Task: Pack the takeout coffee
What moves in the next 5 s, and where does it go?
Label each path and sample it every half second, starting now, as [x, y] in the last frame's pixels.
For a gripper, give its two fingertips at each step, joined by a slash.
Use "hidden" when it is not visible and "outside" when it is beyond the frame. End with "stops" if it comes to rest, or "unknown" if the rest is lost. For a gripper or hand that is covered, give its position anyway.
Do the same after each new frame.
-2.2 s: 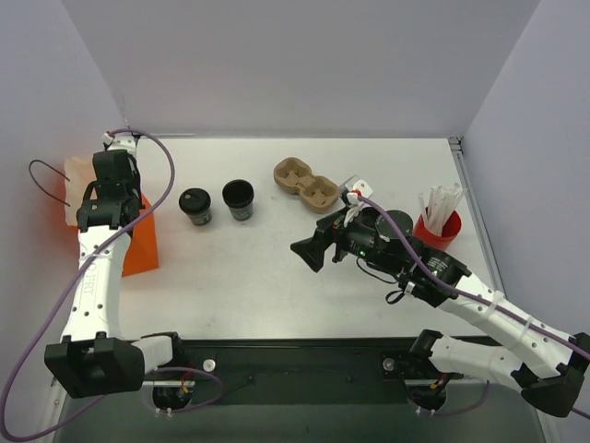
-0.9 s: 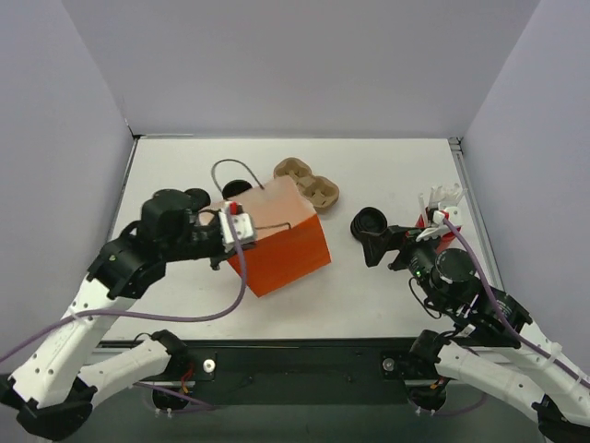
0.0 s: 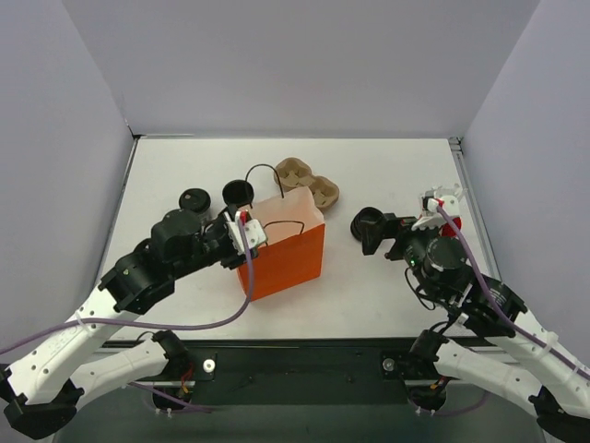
brown pulp cup carrier: [306, 185] [306, 185] [306, 185] [306, 185] [306, 185] [306, 185] [306, 185] [306, 185] [306, 185] [307, 182] [316, 158]
robot's left gripper: [251, 220]/[262, 243] [213, 201]/[236, 204] [190, 226]/[220, 221] [193, 237]/[226, 231] [202, 226]/[236, 225] [196, 226]/[230, 227] [199, 222]/[234, 224] [199, 223]/[234, 223] [197, 222]/[232, 223] [193, 223]/[228, 224] [187, 220]/[223, 221]
robot's right gripper: [359, 222]/[395, 220] [330, 185]/[366, 185] [349, 156]/[372, 164] [320, 165]/[338, 167] [320, 164]/[336, 165] [293, 175]/[309, 171] [301, 181]/[314, 175] [300, 180]/[311, 174] [300, 184]/[309, 179] [301, 182]/[307, 179] [309, 158]/[315, 155]

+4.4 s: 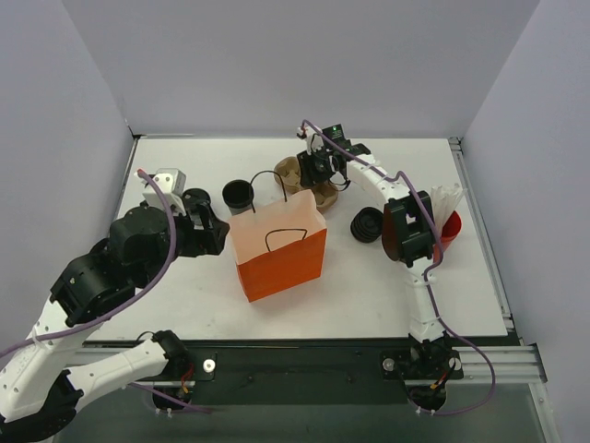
brown pulp cup carrier: [306, 185] [315, 161] [330, 128] [317, 138] [294, 174] [286, 208] [284, 235] [281, 225] [284, 228] stops
robot's left gripper: [194, 223]/[229, 224] [186, 220]/[222, 221] [200, 222]/[228, 217] [212, 242]/[236, 236] [235, 238]/[237, 237] [234, 232]/[234, 232] [245, 234]/[245, 234] [244, 234]/[244, 234] [244, 234]/[244, 234] [241, 225]/[241, 225] [238, 225]/[238, 225]
robot's right gripper: [301, 182]/[307, 179] [307, 161]/[313, 158] [338, 127]/[346, 125] [320, 132]/[327, 126] [293, 182]/[298, 174] [294, 213]/[296, 203] [288, 240]/[290, 229] [283, 227]/[286, 216] [288, 233]/[290, 222] [290, 234]/[291, 224] [285, 234]/[287, 224]

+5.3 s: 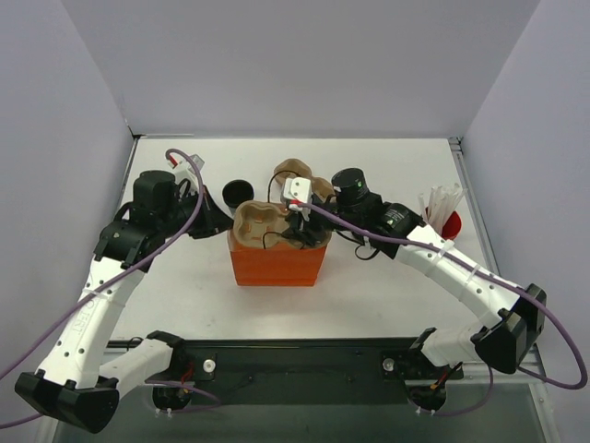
orange paper bag: [278, 246] [278, 240] [277, 235] [277, 234] [277, 234] [280, 234] [295, 237] [298, 237] [298, 238] [298, 241] [299, 246]
brown pulp cup carrier: [281, 226] hidden hidden hidden hidden hidden [298, 250] stops
robot's left gripper: [234, 222]/[234, 222] [221, 207]/[229, 206] [216, 208]/[225, 207] [210, 209]/[224, 208] [218, 198]/[235, 199] [235, 203]/[237, 204] [243, 227]/[249, 227] [231, 218]/[248, 218] [238, 213]/[251, 213] [250, 215]/[250, 215] [251, 233]/[251, 233]
robot's right gripper: [283, 231]/[285, 222] [282, 230]/[284, 221] [278, 233]/[279, 229] [273, 222]/[277, 213] [315, 186]/[332, 185] [320, 216]/[326, 216] [334, 217]/[334, 217] [333, 215]/[333, 215] [335, 218]/[335, 218] [335, 219]/[339, 219] [346, 194]/[371, 194]

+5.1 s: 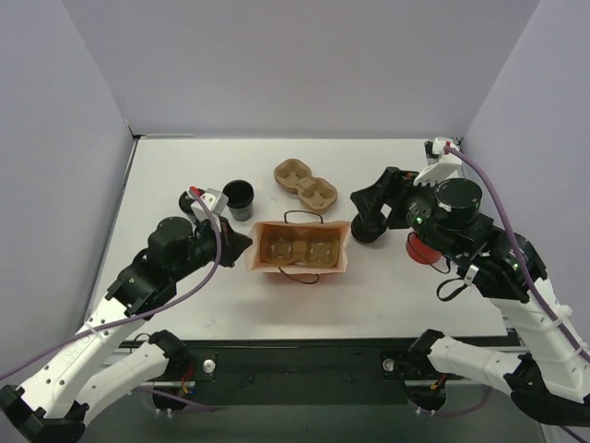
orange paper bag: [299, 247] [298, 253] [298, 258] [293, 261] [287, 258] [287, 250] [284, 242] stops
brown pulp cup carrier: [300, 250] [299, 253] [298, 255] [292, 261] [287, 263] [287, 260] hidden hidden hidden hidden hidden
robot's left gripper: [251, 239]/[251, 239] [250, 254]/[250, 254] [249, 262]/[249, 262] [246, 259]/[246, 259] [236, 256]/[236, 256] [237, 238]/[240, 238] [225, 223]/[241, 223] [165, 197]/[189, 187] [178, 193]/[209, 186] [176, 194]/[207, 191] [178, 194]/[207, 192]
robot's right gripper: [352, 194]/[377, 195] [347, 208]/[373, 208] [359, 205]/[385, 207] [385, 188]/[408, 194] [359, 180]/[381, 184] [363, 180]/[385, 184] [364, 180]/[386, 184] [352, 185]/[374, 187] [352, 189]/[376, 190] stops

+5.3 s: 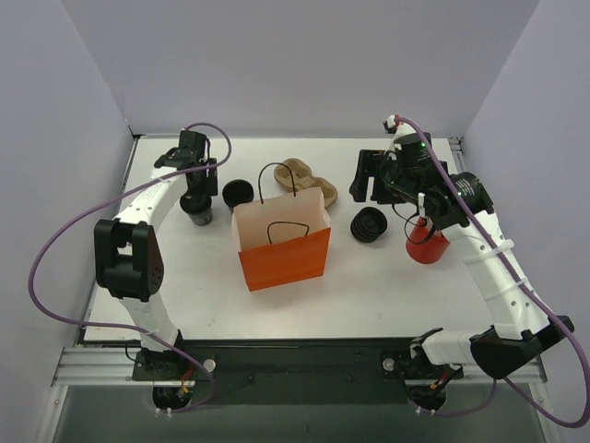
black lidded coffee cup: [196, 206] [197, 213] [196, 221] [197, 222] [197, 222] [196, 226] [207, 236] [206, 246] [206, 250] [206, 254] [205, 262]
robot's left gripper: [181, 195]/[209, 194] [185, 199]/[205, 199] [177, 204]/[208, 204] [179, 209]/[209, 208] [180, 212]/[209, 210] [180, 217]/[206, 215] [182, 231]/[210, 230] [180, 229]/[210, 228] [174, 238]/[201, 229] [180, 244]/[207, 236] [185, 252]/[211, 244]
robot's right gripper: [353, 190]/[377, 190] [354, 189]/[378, 189] [354, 189]/[378, 190] [353, 189]/[378, 190] [354, 189]/[378, 190] [354, 188]/[378, 190] [357, 188]/[381, 190] [359, 190]/[383, 192] [333, 219]/[355, 214] [244, 270]/[257, 246] [219, 298]/[226, 276]

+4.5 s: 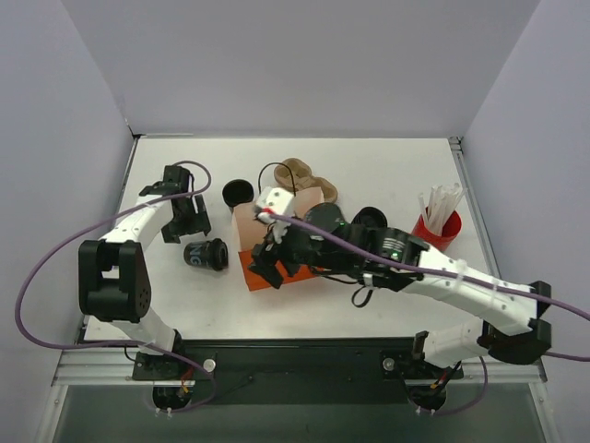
orange paper bag: [282, 239] [282, 239] [280, 235] [278, 233] [276, 228] stops
black lidded coffee cup: [206, 254] [205, 262] hidden hidden hidden [200, 270] [205, 266] [221, 268] hidden hidden [349, 295]
robot's left gripper: [179, 243]/[206, 235] [184, 252]/[210, 244] [168, 256]/[195, 244] [167, 262]/[194, 250] [172, 259]/[198, 252] [174, 257]/[199, 251] [170, 259]/[197, 252] [170, 232]/[196, 220] [174, 236]/[202, 227] [173, 240]/[201, 232] [171, 239]/[200, 232]
robot's right gripper: [250, 266]/[263, 242] [220, 298]/[227, 275] [209, 296]/[218, 271] [225, 299]/[229, 278] [222, 282]/[226, 264] [221, 276]/[223, 269] [219, 278]/[219, 277] [259, 293]/[259, 291] [335, 322]/[335, 321] [345, 305]/[347, 303] [355, 316]/[356, 315]

